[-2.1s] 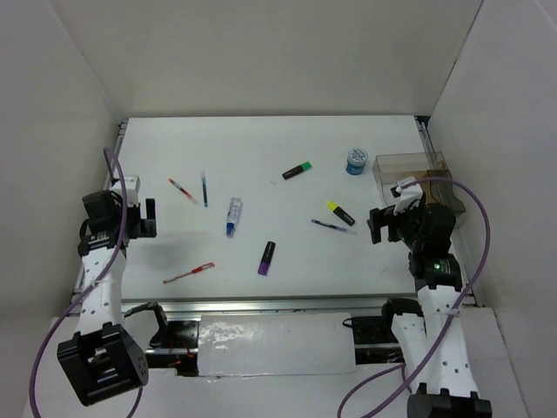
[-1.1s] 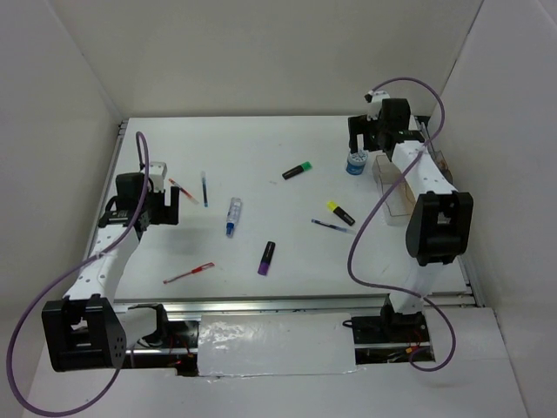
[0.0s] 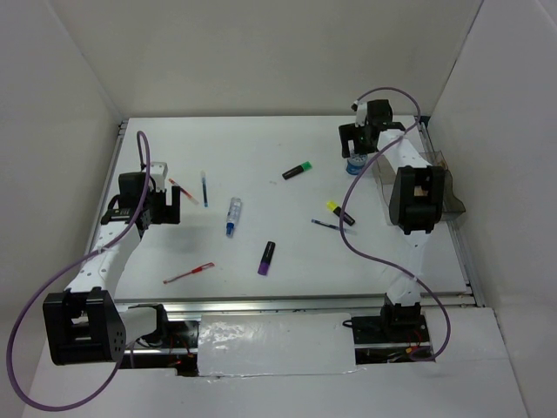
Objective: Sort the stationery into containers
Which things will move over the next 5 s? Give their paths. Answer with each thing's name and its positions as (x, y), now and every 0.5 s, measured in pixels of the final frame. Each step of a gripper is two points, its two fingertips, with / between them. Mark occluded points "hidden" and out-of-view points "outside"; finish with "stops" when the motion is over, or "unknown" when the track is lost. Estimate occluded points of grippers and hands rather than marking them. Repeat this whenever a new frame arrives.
round blue jar: (357, 161) (356, 162) (355, 163) (354, 161) (357, 146) (413, 173) (433, 195) hidden (445, 199) stops
robot's right gripper: (343, 156)/(365, 151) (345, 157)/(364, 153) (345, 158)/(364, 155) (346, 161)/(362, 158) (343, 145)/(361, 141) (402, 174)/(423, 172) (431, 188)/(454, 186) (443, 188)/(466, 185) (440, 192)/(462, 189) (432, 195)/(453, 193) (430, 193)/(452, 190)

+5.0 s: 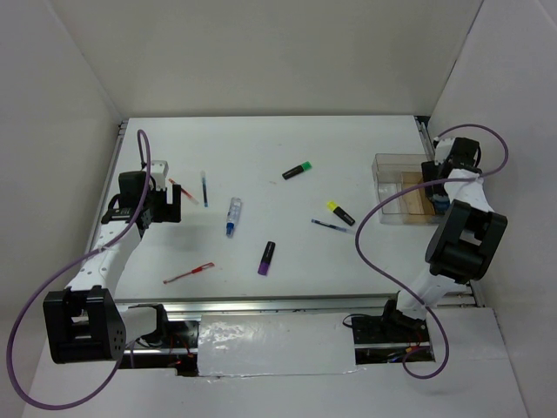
dark blue pen: (333, 226) (333, 226) (333, 226) (333, 226) (333, 226) (325, 222) (311, 210) (296, 190) (280, 190) (272, 190) (269, 190)
robot's left gripper: (150, 208)/(179, 210) (151, 208)/(179, 210) (160, 207)/(187, 212) (160, 209)/(187, 213) (161, 208)/(187, 213) (162, 208)/(189, 213) (172, 205)/(196, 213) (227, 201)/(244, 208) (254, 194)/(269, 196) (264, 197)/(276, 200) (269, 198)/(272, 199)
robot's right gripper: (430, 193)/(452, 190) (426, 185)/(451, 182) (337, 184)/(342, 180) (315, 222)/(318, 219) (320, 229)/(324, 223) (323, 224)/(326, 220) (308, 206)/(308, 206) (299, 173)/(299, 173) (278, 179)/(278, 179) (272, 177)/(272, 177) (269, 177)/(269, 177)

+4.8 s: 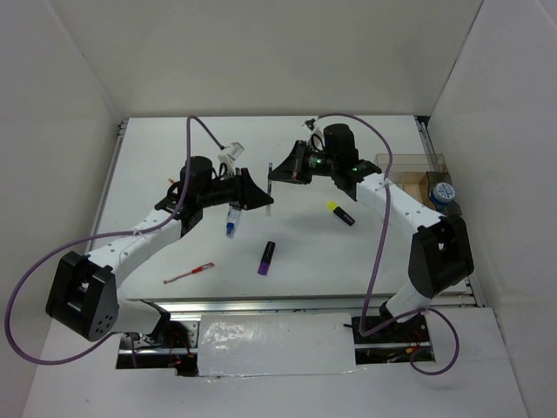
dark blue pen: (269, 189) (269, 192) (264, 206) (269, 222) (272, 230) (274, 232) (301, 214) hidden hidden hidden (411, 166)
robot's left gripper: (268, 198)/(273, 199) (269, 200)/(271, 201) (262, 217)/(263, 217) (265, 232)/(266, 232) (269, 241)/(269, 241) (270, 241)/(271, 241) (250, 220)/(258, 217) (224, 192)/(236, 191) (223, 197)/(236, 194) (214, 195)/(228, 190) (188, 190)/(205, 186)
robot's right gripper: (269, 177)/(269, 177) (266, 170)/(277, 176) (322, 165)/(335, 148) (292, 236)/(288, 217) (277, 232)/(272, 219) (274, 230)/(272, 225) (293, 215)/(293, 215) (385, 176)/(385, 176) (407, 155)/(407, 155) (413, 161)/(413, 154) (404, 157)/(405, 148)

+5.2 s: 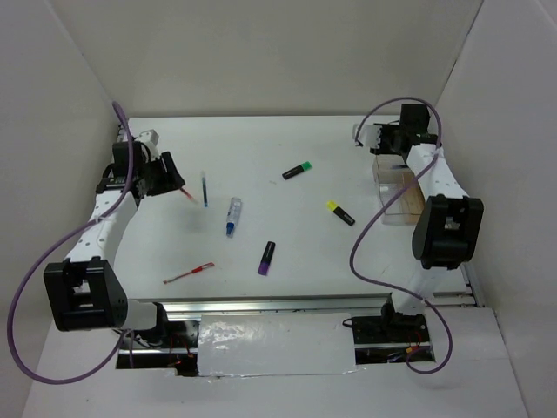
orange pen with clear cap: (184, 192) (183, 192) (182, 192) (182, 192) (202, 206) (231, 228) (255, 246) (256, 249) (279, 229) (332, 184) hidden
robot's left gripper: (168, 185)/(184, 181) (167, 185)/(180, 181) (174, 195)/(184, 191) (181, 191)/(181, 191) (215, 180)/(215, 180) (252, 230)/(252, 230) (261, 239)/(261, 239) (264, 242)/(264, 242) (258, 238)/(266, 232) (238, 215)/(249, 209) (239, 216)/(251, 210)
robot's right gripper: (389, 144)/(391, 134) (354, 149)/(359, 138) (348, 157)/(353, 146) (340, 165)/(344, 154) (303, 201)/(303, 188) (282, 216)/(279, 207) (276, 236)/(271, 227) (273, 238)/(269, 232) (274, 229)/(274, 228) (376, 170)/(376, 169) (417, 154)/(417, 153)

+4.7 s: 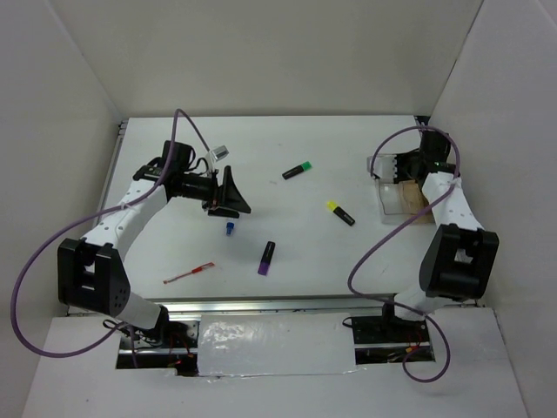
teal pen with clear cap: hidden hidden hidden hidden (205, 189) (205, 189) (205, 189) (205, 189) (202, 197) (215, 160) (221, 163)
robot's left gripper: (239, 216)/(251, 210) (240, 217)/(251, 211) (230, 214)/(244, 206) (221, 213)/(235, 203) (194, 201)/(216, 194) (187, 193)/(202, 191) (194, 182)/(207, 181) (199, 182)/(206, 180) (200, 190)/(203, 189) (214, 149)/(216, 147) (220, 151)/(222, 150)
robot's right gripper: (406, 161)/(406, 160) (419, 159)/(419, 158) (419, 155)/(418, 152) (413, 156)/(413, 153) (411, 157)/(410, 144) (378, 134)/(385, 121) (344, 146)/(355, 134) (334, 151)/(345, 141) (301, 157)/(310, 150) (246, 175)/(257, 171) (220, 169)/(231, 167)

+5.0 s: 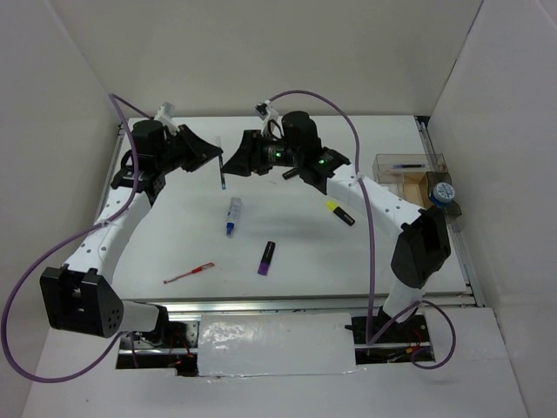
teal pen with clear cap: (221, 163) (226, 165) hidden hidden hidden hidden hidden (409, 169) stops
red pen: (189, 273) (189, 273) (189, 273) (189, 273) (189, 273) (189, 273) (189, 273) (189, 273) (189, 273) (189, 269) (198, 235)
robot's left gripper: (219, 151)/(221, 149) (225, 153)/(227, 151) (210, 156)/(227, 142) (202, 165)/(223, 162) (206, 173)/(227, 171) (201, 178)/(221, 175) (199, 181)/(220, 179) (178, 221)/(194, 234) (171, 260)/(178, 275) (173, 272)/(175, 279) (183, 252)/(184, 254)
robot's right gripper: (222, 169)/(233, 167) (220, 167)/(226, 166) (248, 162)/(248, 162) (376, 138)/(376, 138) (409, 148)/(409, 148) (408, 153)/(408, 153) (407, 164)/(407, 154) (383, 142)/(386, 132) (358, 140)/(366, 130) (355, 148)/(363, 139) (350, 146)/(359, 140)

